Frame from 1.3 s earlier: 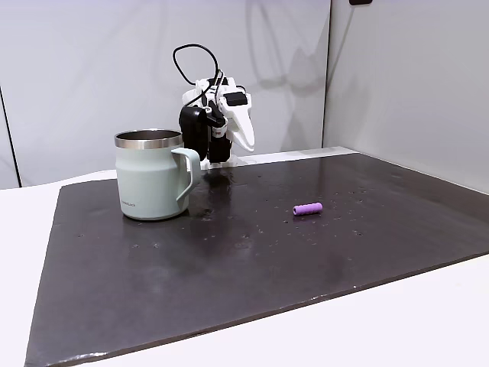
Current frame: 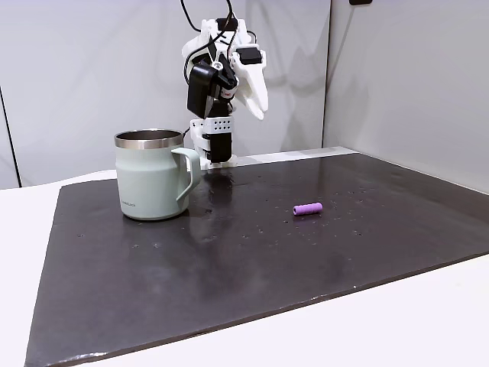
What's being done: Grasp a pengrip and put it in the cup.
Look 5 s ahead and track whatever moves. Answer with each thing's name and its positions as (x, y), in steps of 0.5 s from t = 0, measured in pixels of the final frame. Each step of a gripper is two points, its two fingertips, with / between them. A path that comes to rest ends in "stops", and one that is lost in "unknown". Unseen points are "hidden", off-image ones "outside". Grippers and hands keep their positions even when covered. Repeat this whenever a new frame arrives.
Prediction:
purple pen grip: (308, 209) (308, 209) (308, 209) (308, 209) (308, 209) (305, 198) (300, 153) (279, 75) (204, 67) (153, 84) (146, 102)
white robot gripper: (265, 111)/(261, 119) (289, 126)/(277, 131) (314, 146)/(294, 147) (317, 187)/(297, 179) (316, 215)/(298, 202) (308, 206)/(299, 197) (300, 157)/(296, 153) (280, 76)/(276, 76) (203, 68)/(203, 67) (150, 75)/(153, 78) (141, 78)/(144, 89)

